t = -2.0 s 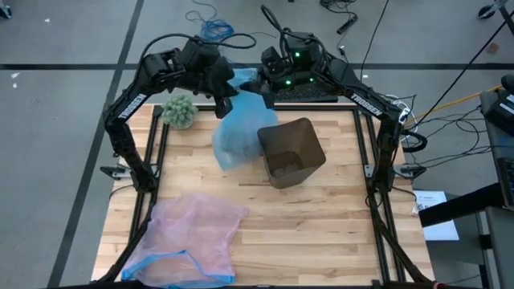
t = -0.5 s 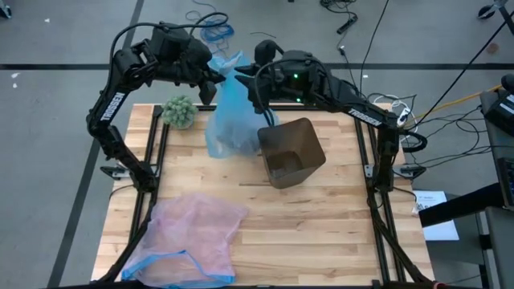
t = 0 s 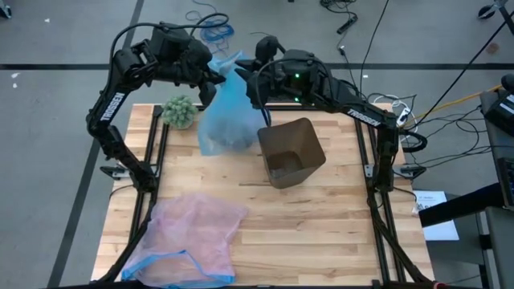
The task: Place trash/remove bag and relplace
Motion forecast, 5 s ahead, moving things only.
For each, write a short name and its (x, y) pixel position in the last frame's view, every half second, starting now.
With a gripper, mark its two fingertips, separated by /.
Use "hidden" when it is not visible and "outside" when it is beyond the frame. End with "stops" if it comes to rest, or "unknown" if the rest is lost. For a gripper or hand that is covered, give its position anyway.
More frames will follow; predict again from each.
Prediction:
filled blue trash bag: (231, 113) (231, 114) (234, 116) (233, 118) (233, 121) (233, 124) (234, 132) (236, 135) (238, 136) (238, 135) (238, 131)
robot's left gripper: (225, 80)/(225, 80) (225, 81)/(225, 81) (226, 81)/(226, 81) (225, 79)/(226, 82) (221, 74)/(226, 85) (231, 73)/(235, 87) (240, 89)/(240, 102) (244, 99)/(244, 100) (240, 103)/(240, 103) (238, 95)/(238, 95) (238, 92)/(238, 92)
robot's right gripper: (237, 68)/(237, 61) (238, 63)/(238, 58) (237, 63)/(237, 63) (243, 74)/(243, 74) (243, 77)/(243, 77) (238, 80)/(238, 80) (237, 79)/(237, 79) (242, 71)/(242, 71) (254, 56)/(254, 56) (259, 62)/(260, 58) (238, 83)/(244, 66)

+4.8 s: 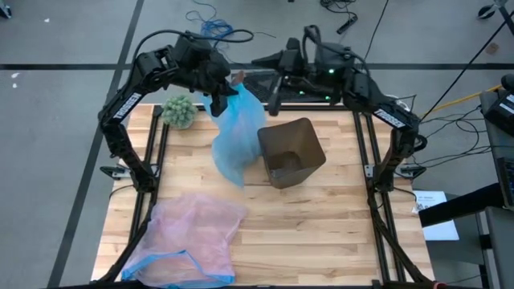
filled blue trash bag: (238, 132) (238, 131) (237, 133) (236, 133) (233, 126) (232, 107) (240, 100) (228, 97) (230, 96) (239, 97) (246, 103)
brown trash bin: (291, 152) (291, 152) (291, 152) (291, 152) (291, 152) (291, 152) (291, 152) (291, 152) (260, 175) (241, 189) (241, 189)
robot's left gripper: (238, 93)/(238, 93) (238, 92)/(238, 92) (237, 94)/(237, 94) (237, 96)/(237, 96) (234, 87)/(234, 87) (233, 56)/(233, 56) (231, 49)/(231, 49) (224, 42)/(224, 42) (222, 39)/(222, 39) (241, 43)/(241, 43) (250, 51)/(250, 51)
robot's right gripper: (247, 77)/(252, 63) (233, 83)/(236, 75) (239, 68)/(239, 68) (245, 62)/(245, 62) (258, 57)/(263, 45) (265, 68)/(276, 52) (316, 84)/(316, 84) (317, 118)/(317, 118) (279, 143)/(279, 143) (267, 81)/(270, 75) (245, 80)/(255, 62)

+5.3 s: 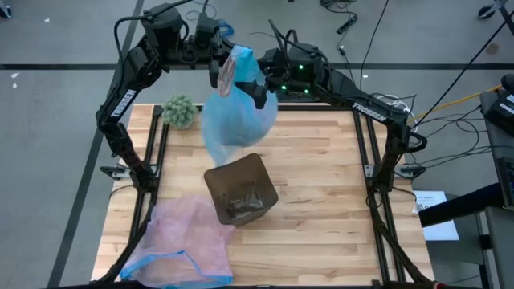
filled blue trash bag: (238, 107) (238, 100) (278, 83) (289, 84) (300, 91) (311, 101) (330, 102) (333, 99) (317, 107) (329, 112) (320, 112)
robot's left gripper: (251, 53)/(251, 53) (251, 48)/(251, 48) (244, 32)/(245, 42) (234, 23)/(237, 34) (224, 33)/(227, 42) (224, 36)/(228, 44) stops
robot's right gripper: (235, 83)/(244, 67) (241, 71)/(241, 71) (272, 49)/(272, 49) (292, 52)/(292, 52) (312, 71)/(312, 71) (328, 80)/(328, 80) (353, 75)/(353, 75) (329, 73)/(329, 73) (334, 79)/(334, 79) (332, 83)/(332, 83) (327, 87)/(327, 87)

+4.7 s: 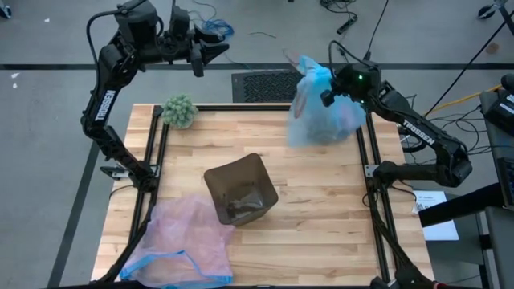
filled blue trash bag: (324, 107) (318, 116) (317, 120) (317, 117) stops
robot's left gripper: (224, 39)/(228, 46) (224, 39)/(228, 47) (224, 41)/(228, 49) (223, 48)/(227, 55) (223, 48)/(227, 55) (223, 48)/(227, 55) (224, 48)/(227, 55) (213, 85)/(215, 92) (202, 153)/(201, 155) (190, 215)/(190, 215) (188, 244)/(188, 244)
robot's right gripper: (327, 76)/(327, 76) (326, 98)/(326, 98) (329, 105)/(329, 105) (327, 84)/(337, 80) (335, 80)/(340, 77) (328, 91)/(340, 87) (326, 94)/(326, 94) (322, 94)/(322, 94) (341, 44)/(345, 42) (336, 48)/(343, 44) (336, 52)/(341, 48)

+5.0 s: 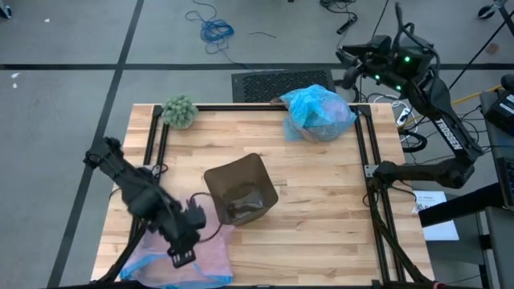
pink bag with blue rim: (184, 242) (184, 242) (184, 242) (184, 242) (184, 242) (184, 243) (185, 244) (190, 254) (208, 252) (232, 217) (252, 194)
robot's left gripper: (188, 244)/(188, 244) (177, 263)/(180, 270) (164, 255)/(169, 264) (181, 268)/(181, 268) (171, 248)/(173, 253) (166, 248)/(167, 257) (160, 261)/(160, 262) (174, 283)/(174, 283) (204, 225)/(204, 225) (226, 160)/(226, 160) (234, 127)/(234, 127)
robot's right gripper: (336, 52)/(341, 48) (338, 53)/(343, 49) (340, 53)/(345, 48) (340, 53)/(345, 48) (334, 63)/(341, 55) (325, 87)/(326, 86) (323, 89)/(326, 85) (321, 90)/(324, 86) (316, 97)/(318, 94) (316, 104)/(316, 103) (287, 118)/(287, 118)

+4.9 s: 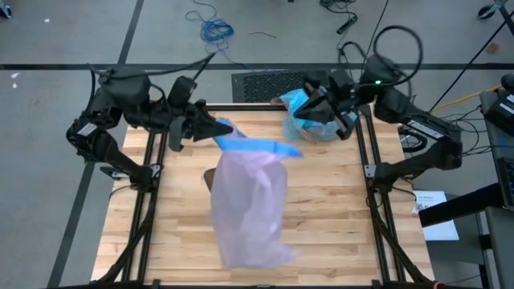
pink bag with blue rim: (251, 197) (254, 182) (250, 164) (246, 166) (249, 165) (254, 155) (250, 152) (241, 145) (241, 142) (249, 146) (253, 148)
robot's left gripper: (233, 130)/(233, 130) (234, 113)/(234, 113) (219, 93)/(219, 93) (238, 125)/(238, 125) (251, 118)/(251, 118) (253, 94)/(253, 94) (250, 95)/(250, 95) (252, 80)/(252, 80) (257, 80)/(257, 80) (258, 92)/(258, 92) (246, 126)/(246, 126)
robot's right gripper: (294, 114)/(294, 114) (275, 122)/(275, 122) (281, 109)/(281, 109) (278, 108)/(278, 108) (281, 111)/(281, 111) (307, 111)/(307, 111) (292, 164)/(292, 164) (260, 195)/(260, 195) (246, 167)/(246, 167) (244, 183)/(244, 183) (241, 196)/(241, 196)

